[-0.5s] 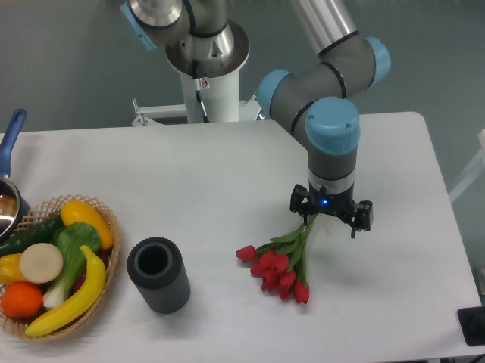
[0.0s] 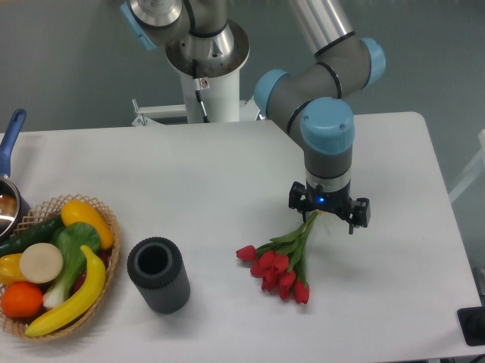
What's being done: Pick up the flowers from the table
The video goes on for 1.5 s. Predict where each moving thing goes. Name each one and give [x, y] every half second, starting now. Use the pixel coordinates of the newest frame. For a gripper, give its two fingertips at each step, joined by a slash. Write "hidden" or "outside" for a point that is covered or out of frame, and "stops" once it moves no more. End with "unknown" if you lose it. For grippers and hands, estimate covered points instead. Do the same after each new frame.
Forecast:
black two-finger gripper: [305, 222]/[351, 233] [298, 222]/[341, 234] [290, 226]/[330, 240] [282, 231]/[319, 247]

